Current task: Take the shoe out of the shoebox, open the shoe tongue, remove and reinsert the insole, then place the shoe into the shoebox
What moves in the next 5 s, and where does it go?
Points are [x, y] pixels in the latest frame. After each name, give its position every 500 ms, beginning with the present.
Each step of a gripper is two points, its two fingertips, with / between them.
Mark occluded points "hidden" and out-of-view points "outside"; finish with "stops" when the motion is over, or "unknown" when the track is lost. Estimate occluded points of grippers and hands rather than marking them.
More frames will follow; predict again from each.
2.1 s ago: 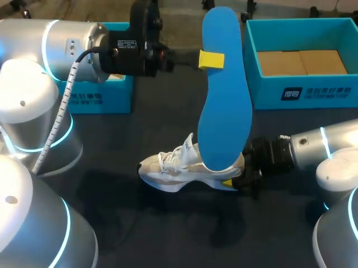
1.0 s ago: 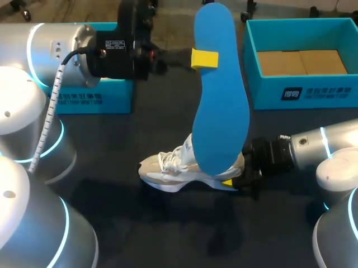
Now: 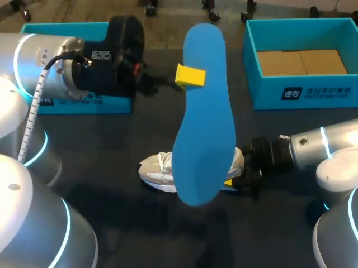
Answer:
robot's right gripper: [221, 183]/[221, 161] [221, 183]/[221, 161] [222, 184]/[221, 160] [226, 185]/[226, 161] [232, 180]/[234, 155] [233, 174]/[237, 149] [234, 172]/[238, 146] [229, 171]/[233, 145] [223, 170]/[227, 144] [220, 168]/[224, 142] [218, 166]/[220, 141]

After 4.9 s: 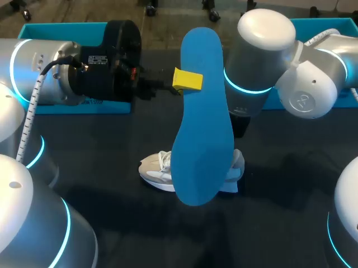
white and beige sneaker: [192, 167] [192, 167] [192, 167] [192, 167] [191, 157] [193, 154] [196, 153] [198, 152] [196, 153] [192, 155] [193, 158]
robot's right gripper: [218, 167]/[221, 142] [215, 166]/[217, 142] [211, 164]/[212, 151] [211, 161]/[211, 160] [211, 157]/[212, 156] [215, 159]/[215, 159] [213, 166]/[213, 165] [215, 166]/[216, 166] [217, 169]/[218, 169] [211, 167]/[212, 167] [211, 172]/[212, 172]

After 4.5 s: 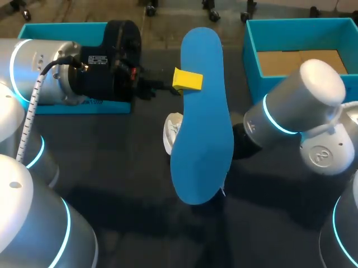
blue and black insole: [202, 120] [202, 120] [202, 120] [202, 120] [202, 120] [202, 120] [202, 120] [202, 120] [199, 102] [189, 85] [174, 85]
white and beige sneaker: [192, 155] [193, 158] [193, 160] stops
robot's left gripper: [203, 83]/[202, 83] [203, 83]/[202, 83] [203, 83]/[202, 83] [203, 83]/[202, 83] [203, 83]/[202, 83] [203, 83]/[202, 83] [203, 83]/[202, 83] [203, 83]/[202, 83] [200, 77]/[200, 77] [189, 74]/[189, 74] [168, 81]/[168, 81]
robot's right gripper: [211, 167]/[212, 167] [211, 172]/[212, 172] [210, 174]/[213, 173] [197, 166]/[217, 168] [206, 153]/[226, 158] [216, 153]/[232, 158] [221, 133]/[230, 145] [235, 126]/[239, 141] stops

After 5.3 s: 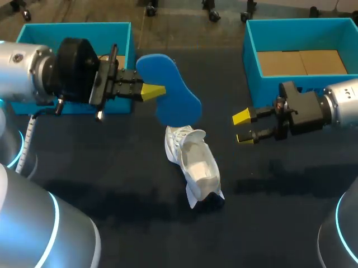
blue and black insole: [170, 92] [160, 102] [158, 112] [168, 117] [177, 121] [190, 124] [201, 126] [204, 121] [208, 123] [211, 126] [210, 131]
robot's left gripper: [165, 87]/[165, 87] [161, 98]/[161, 98] [159, 116]/[159, 116] [165, 127]/[165, 127] [176, 132]/[176, 132] [191, 136]/[191, 136] [204, 139]/[204, 139] [209, 139]/[209, 140] [203, 130]/[195, 145] [189, 122]/[174, 143] [187, 112]/[167, 133]
robot's right gripper: [234, 123]/[237, 139] [234, 123]/[237, 139] [234, 123]/[237, 138] [230, 114]/[233, 134] [218, 105]/[220, 126] [209, 106]/[210, 120] [204, 108]/[204, 115] [202, 110]/[202, 111] [206, 112]/[206, 113] [210, 114]/[210, 115] [209, 121]/[209, 122]

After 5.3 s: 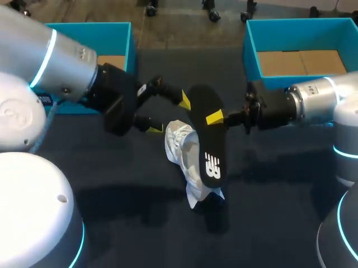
blue and black insole: [209, 134] [207, 135] [205, 136] [204, 137] [200, 136] [199, 134] [198, 133] [198, 131] [200, 130] [201, 130] [203, 128]
robot's left gripper: [188, 108]/[164, 128] [192, 103]/[162, 120] [194, 102]/[160, 116] [204, 102]/[167, 114] [213, 101]/[175, 110] [219, 97]/[181, 105] [215, 97]/[177, 105] [204, 102]/[167, 112] [195, 104]/[160, 116] [188, 107]/[157, 120] [180, 113]/[154, 126]
robot's right gripper: [207, 123]/[207, 124] [205, 124]/[205, 125] [204, 123]/[204, 124] [201, 127]/[201, 128] [198, 126]/[198, 127] [196, 125]/[196, 126] [195, 123]/[195, 124] [195, 121]/[195, 122] [196, 120]/[196, 121] [198, 118]/[198, 119] [201, 117]/[201, 118]

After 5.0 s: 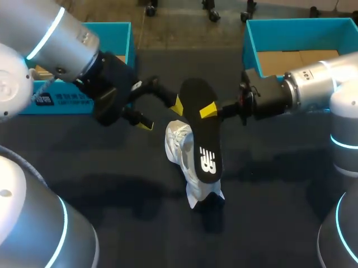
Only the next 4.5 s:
blue and black insole: [203, 128] [203, 128] [203, 127] [202, 129] [198, 131] [194, 132] [192, 131] [191, 131] [191, 133] [191, 135]
robot's left gripper: [180, 113]/[154, 126] [177, 114]/[154, 129] [179, 109]/[161, 129] [173, 110]/[162, 134] [176, 110]/[169, 134] [175, 106]/[171, 127] [179, 103]/[175, 122] [188, 105]/[185, 117] [195, 107]/[193, 115] [195, 111]/[195, 112]
robot's right gripper: [201, 117]/[201, 118] [203, 114]/[204, 115] [201, 116]/[202, 116] [200, 118]/[201, 119] [195, 118]/[196, 119] [192, 121]/[193, 122] [192, 118]/[192, 119] [190, 119]/[190, 120] stops

